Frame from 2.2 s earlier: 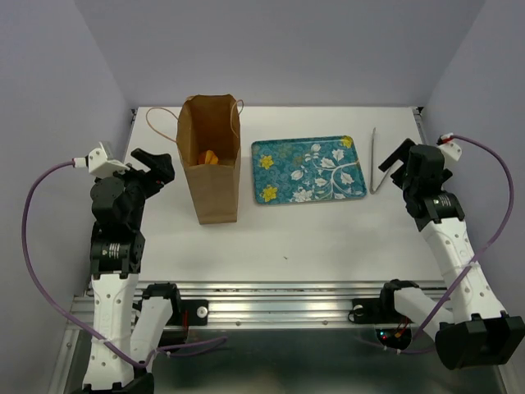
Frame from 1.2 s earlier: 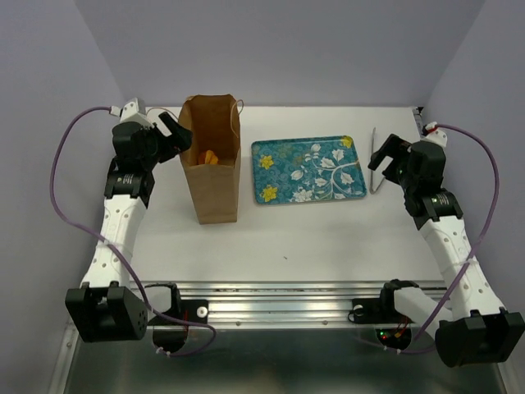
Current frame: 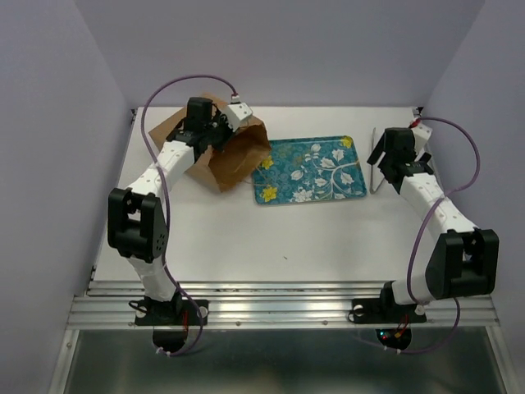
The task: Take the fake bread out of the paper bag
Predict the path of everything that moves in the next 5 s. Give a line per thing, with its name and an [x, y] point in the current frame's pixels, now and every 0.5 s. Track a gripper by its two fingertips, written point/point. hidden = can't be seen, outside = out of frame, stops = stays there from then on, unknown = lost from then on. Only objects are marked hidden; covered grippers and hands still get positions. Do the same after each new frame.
brown paper bag: [212, 144] [206, 147] [205, 149] [205, 150] [204, 153] [204, 155] stops
metal tongs: [381, 161] [381, 161] [381, 161] [382, 161] [382, 158] [369, 150] [323, 162] [277, 173] [251, 166] [242, 163] [241, 164]
robot's left gripper: [229, 136]/[229, 136] [222, 141]/[222, 141] [220, 141]/[220, 141] [220, 140]/[220, 140] [218, 140]/[218, 140] [218, 139]/[218, 139] [220, 140]/[220, 140] [221, 141]/[221, 141] [222, 142]/[222, 142] stops
robot's right gripper: [381, 158]/[406, 172] [375, 165]/[398, 178] [370, 169]/[393, 181] [372, 161]/[394, 170] [377, 163]/[388, 167] [372, 137]/[384, 142] [298, 173]/[307, 170] [268, 181]/[276, 174] [248, 171]/[260, 164] [244, 171]/[257, 162] [241, 174]/[250, 168]

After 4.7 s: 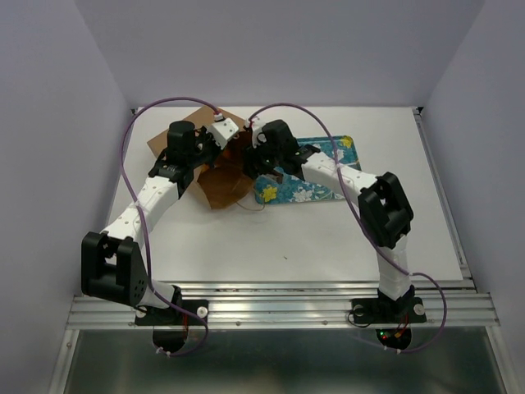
metal tongs: [240, 163] [241, 164] [257, 168] [278, 169] [322, 184] [347, 184] [361, 186] [356, 196] [352, 199] [359, 191] [312, 190]
long braided bread loaf: [208, 155] [208, 156] [214, 159] [225, 154] [268, 156] [305, 153] [337, 157] [337, 162] [333, 164] stops
robot's right gripper: [242, 172]/[254, 164] [244, 172]/[248, 170] [254, 174]/[258, 172] [271, 170]/[276, 168] [314, 184]/[320, 184] [356, 186]/[363, 188] [358, 183]/[363, 187] [350, 198]/[354, 203] [344, 196]/[352, 207] [353, 191]/[362, 202] [314, 182]/[323, 185]

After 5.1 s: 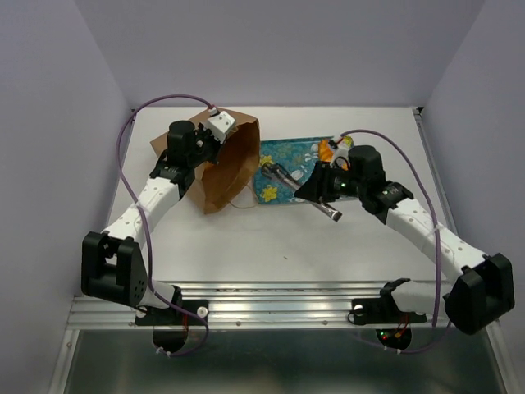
metal tongs: [300, 190] [265, 186] [248, 179] [234, 178] [226, 175] [223, 176] [223, 176] [230, 177] [246, 179] [265, 184] [287, 187]
robot's left gripper: [225, 139]/[225, 139] [224, 141]/[224, 141] [225, 144]/[225, 144] [225, 146]/[225, 146] [224, 146]/[224, 146] [225, 147]/[225, 147] [224, 149]/[224, 149] [228, 150]/[228, 150] stops
robot's right gripper: [295, 193]/[303, 193] [261, 193]/[268, 187] [247, 185]/[256, 178] [235, 193]/[243, 181] [232, 187]/[243, 173] [228, 190]/[238, 177] [228, 191]/[234, 185] [235, 185]/[239, 180] [246, 185]/[251, 181] [259, 191]/[263, 187] [283, 192]/[289, 189]

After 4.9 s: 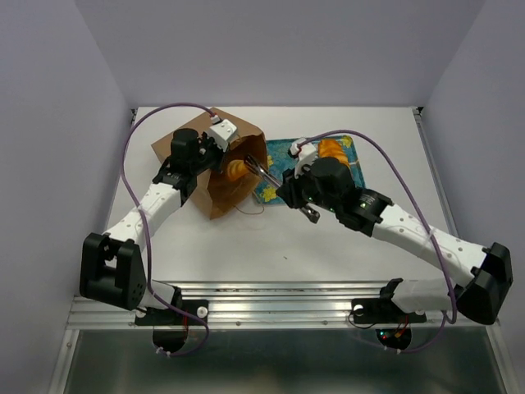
metal tongs: [282, 189] [304, 178] [326, 168] [321, 157] [322, 175] [325, 184] [326, 187] [311, 188] [278, 184] [244, 180] [234, 173]
small croissant: [237, 169] [273, 158] [309, 146] [307, 135] [304, 145] [306, 154] [306, 164] [306, 167] hidden [306, 167] [306, 167]
robot's right gripper: [276, 190]/[281, 186] [310, 195]/[316, 193] [329, 165]/[336, 164] [319, 146]/[325, 145] [316, 175]/[322, 174] [320, 185]/[326, 185] [320, 187]/[331, 187] [306, 191]/[315, 189] [270, 197]/[278, 193] [240, 184]/[250, 179] [234, 174]/[247, 172]

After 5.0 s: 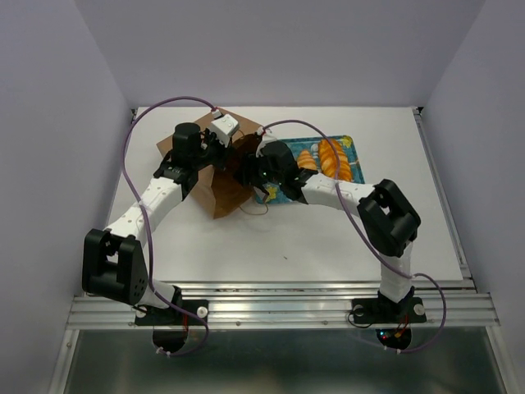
brown paper bag: [215, 160] [213, 162] [215, 162] [217, 162] [219, 161] [226, 159] [230, 161] [233, 162] [226, 161] [223, 157] [221, 155]
metal tongs: [234, 173] [228, 166] [229, 167] [228, 172] [226, 175] [227, 178] [228, 177] [232, 181] [242, 180] [256, 185] [288, 193]
round bread bun: hidden hidden hidden hidden hidden hidden hidden hidden hidden [235, 160] [257, 161]
robot's left gripper: [235, 148]/[235, 148] [236, 149]/[236, 149] [237, 150]/[237, 150] [239, 148]/[239, 148] [240, 146]/[240, 146] [245, 150]/[245, 150] [247, 153]/[247, 153] [248, 153]/[248, 153] [244, 148]/[244, 148] [240, 137]/[240, 137] [237, 136]/[237, 136]
robot's right gripper: [234, 174]/[246, 172] [229, 165]/[243, 164] [229, 171]/[243, 170] [229, 173]/[242, 174] [224, 180]/[238, 180] [224, 182]/[239, 182] [228, 180]/[238, 181] [237, 182]/[238, 182] [242, 179]/[245, 179] [248, 187]/[251, 187] [280, 194]/[283, 193]

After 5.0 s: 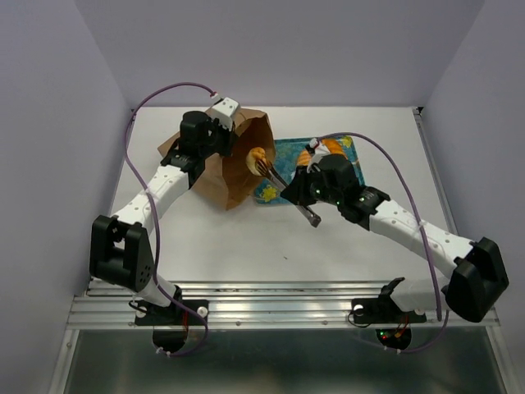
brown paper bag: [221, 155] [217, 154] [214, 159] [212, 163] stops
metal tongs: [288, 193] [326, 189] [312, 171] [302, 165] [299, 166] [299, 165] [299, 164] [307, 170] [337, 167] [394, 153] [389, 163]
round bread bun: [257, 161] [304, 155] [291, 147] [284, 146] [284, 150] stops
robot's left gripper: [237, 136]/[237, 136] [233, 136]/[233, 136] [229, 144]/[229, 144] [229, 152]/[229, 152] stops
robot's right gripper: [280, 194]/[283, 193] [318, 188]/[322, 189] [306, 170]/[309, 171] [294, 168]/[299, 168] [290, 167]/[302, 169] [291, 166]/[303, 167] [293, 161]/[305, 162] [300, 168]/[312, 170] [333, 159]/[346, 163] [390, 149]/[403, 153] [384, 157]/[397, 161]

